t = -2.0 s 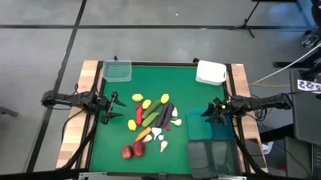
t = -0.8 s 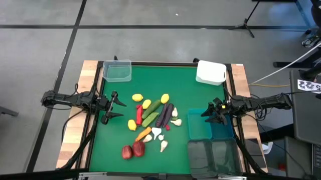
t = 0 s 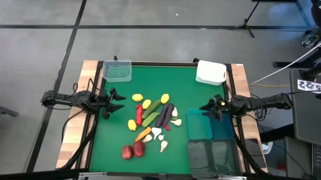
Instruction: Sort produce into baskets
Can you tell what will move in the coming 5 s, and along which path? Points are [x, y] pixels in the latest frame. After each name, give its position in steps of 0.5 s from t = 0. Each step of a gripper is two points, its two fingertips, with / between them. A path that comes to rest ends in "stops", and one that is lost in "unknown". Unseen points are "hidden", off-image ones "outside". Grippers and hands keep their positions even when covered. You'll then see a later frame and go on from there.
yellow lemon: [165, 98] [165, 98] [165, 98] [165, 98] [165, 98] [165, 98] [166, 99] [168, 100] [172, 105] [193, 128] [214, 145]
robot's left gripper: [126, 99]/[124, 106] [124, 90]/[123, 97] [126, 92]/[124, 98] [137, 96]/[137, 105] [135, 88]/[136, 96] stops
robot's right gripper: [201, 113]/[199, 109] [208, 100]/[206, 92] [188, 99]/[189, 89] [175, 99]/[172, 91] [166, 102]/[162, 95] [168, 103]/[163, 96] [168, 103]/[165, 98] [168, 99]/[166, 94] [172, 109]/[169, 104] [197, 135]/[193, 128] [213, 149]/[214, 141]

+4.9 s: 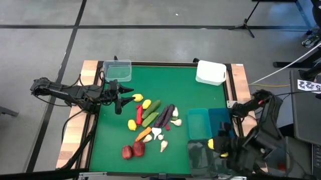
yellow lemon: [213, 144] [217, 150] [219, 151] [220, 152] [222, 155] stops
robot's left gripper: [134, 90]/[135, 98] [134, 90]/[135, 98] [134, 90]/[135, 98] [134, 90]/[135, 98] [134, 90]/[135, 98] [134, 90]/[135, 98] [133, 88]/[135, 95] [131, 86]/[134, 93] stops
robot's right gripper: [211, 148]/[211, 139] [217, 154]/[217, 146] [220, 158]/[221, 151] [221, 159]/[223, 151] [222, 162]/[223, 151] [198, 127]/[198, 115] [165, 101]/[164, 90] [150, 102]/[147, 92] [142, 106]/[139, 97] [149, 107]/[145, 99] [149, 108]/[145, 101]

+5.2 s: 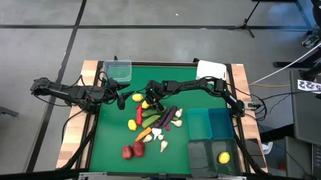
yellow lemon: [146, 104] [146, 103] [151, 100] [171, 105] [197, 128] [215, 144] [219, 149] [219, 148] stops
robot's right gripper: [149, 108]/[145, 101] [148, 105]/[146, 101] [154, 102]/[152, 97] [173, 105]/[171, 100] [202, 134]/[200, 128] [222, 147]/[223, 141] [221, 155]/[223, 148] [222, 157]/[224, 148] [218, 154]/[217, 143] [183, 116]/[182, 105] [157, 91]/[157, 80]

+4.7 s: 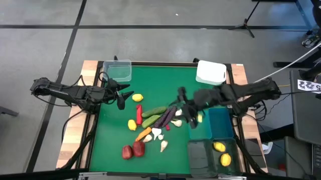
yellow lemon: [137, 98] [137, 98] [137, 98] [137, 98] [137, 98] [137, 98] [137, 98] [149, 88] [160, 79] [176, 74] [204, 90]
robot's right gripper: [172, 116]/[167, 105] [150, 84]/[152, 74] [135, 89]/[136, 79] [132, 95]/[133, 87] [133, 99]/[134, 92] [135, 102]/[136, 95] [136, 101]/[137, 97] [136, 96]/[136, 92] [150, 80]/[150, 74] [177, 77]/[177, 70] [206, 95]/[205, 88]

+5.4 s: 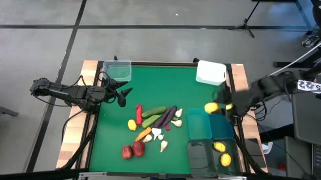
yellow lemon: [212, 107] [216, 141] [221, 149] [223, 153] [221, 156] [221, 156] [220, 156] stops
robot's left gripper: [128, 82]/[132, 88] [128, 82]/[132, 88] [128, 82]/[132, 88] [128, 82]/[132, 88] [128, 82]/[132, 88] [127, 82]/[132, 88] [127, 82]/[132, 88] [127, 82]/[132, 88] [128, 82]/[132, 88] [131, 100]/[132, 107] [133, 121]/[132, 129]
robot's right gripper: [211, 114]/[210, 107] [215, 146]/[215, 139] [226, 153]/[229, 147] [224, 157]/[226, 151] [221, 161]/[223, 155] [220, 161]/[222, 155] [219, 161]/[221, 154] [220, 160]/[223, 150] [216, 150]/[216, 140] [204, 132]/[203, 122] [204, 132]/[203, 122]

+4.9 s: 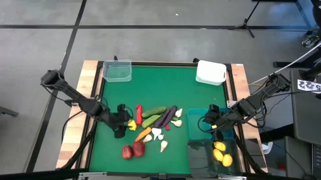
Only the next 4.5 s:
yellow lemon: [132, 125] [132, 125] [132, 125] [133, 125] [133, 125] [136, 118] [141, 108] [146, 99] [149, 96] [151, 91]
robot's left gripper: [132, 118]/[132, 126] [134, 122]/[132, 130] [135, 121]/[132, 128] [135, 121]/[132, 128] [134, 122]/[132, 128] [138, 119]/[136, 125] [147, 103]/[148, 110] [143, 95]/[143, 104] [147, 92]/[146, 99] [150, 88]/[149, 94]
robot's right gripper: [204, 132]/[203, 122] [203, 132]/[202, 121] [202, 132]/[201, 122] [201, 132]/[201, 122] [200, 132]/[200, 122] [199, 131]/[198, 120] [188, 126]/[187, 115] [180, 126]/[179, 113] [162, 111]/[164, 102] [163, 102]/[166, 94]

